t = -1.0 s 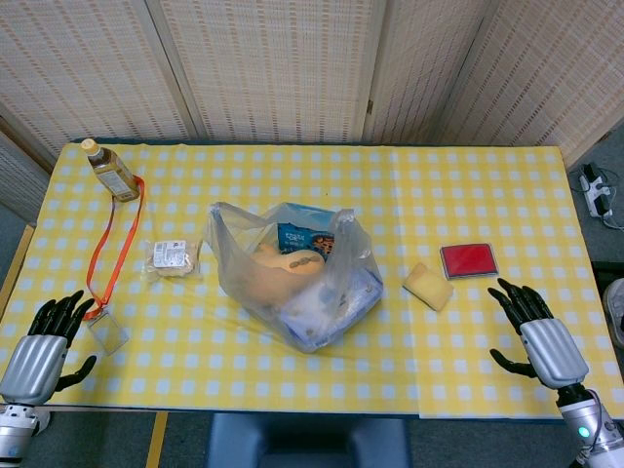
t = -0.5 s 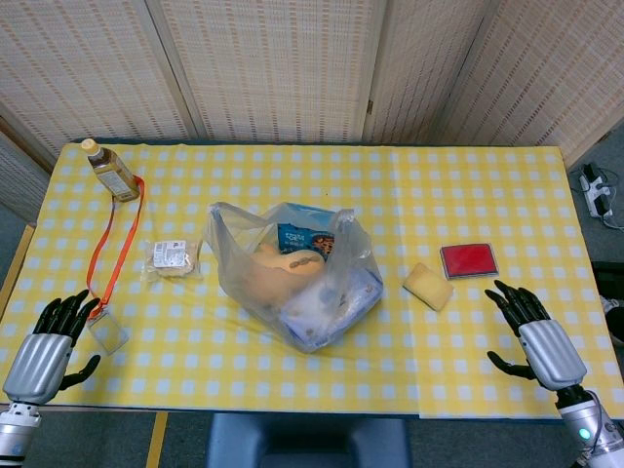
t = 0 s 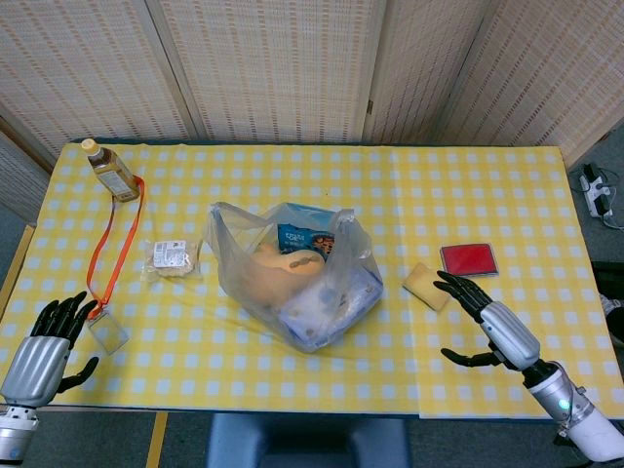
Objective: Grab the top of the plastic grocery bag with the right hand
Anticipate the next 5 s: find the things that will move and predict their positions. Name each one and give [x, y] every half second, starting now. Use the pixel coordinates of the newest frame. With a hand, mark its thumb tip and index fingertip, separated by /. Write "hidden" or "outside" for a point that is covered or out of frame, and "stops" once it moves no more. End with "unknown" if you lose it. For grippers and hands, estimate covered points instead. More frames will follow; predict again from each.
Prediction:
left robot hand: [97, 359]/[96, 302] [93, 357]/[91, 301] [87, 357]/[85, 299] [81, 356]/[77, 298] [76, 356]/[69, 297] [73, 358]/[64, 298] [73, 358]/[64, 298] [72, 356]/[64, 297] [72, 356]/[63, 297] [70, 357]/[61, 297] [68, 357]/[58, 298]
right robot hand: [442, 350]/[435, 283] [409, 333]/[393, 259] [379, 314]/[356, 240] [347, 302]/[323, 225] [311, 296]/[287, 223] [293, 297]/[273, 225] [298, 297]/[280, 225] [294, 301]/[274, 230] [289, 307]/[266, 236] [273, 311]/[250, 242] [254, 311]/[230, 242]

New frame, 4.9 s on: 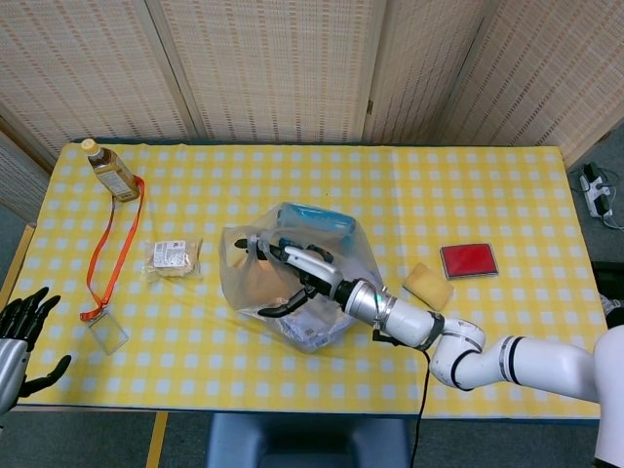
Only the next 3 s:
right robot hand: [259, 312]/[236, 244] [238, 307]/[214, 238] [217, 299]/[194, 231] [199, 298]/[175, 227] [209, 275]/[182, 226] [257, 255]/[227, 227] [288, 243]/[263, 229]

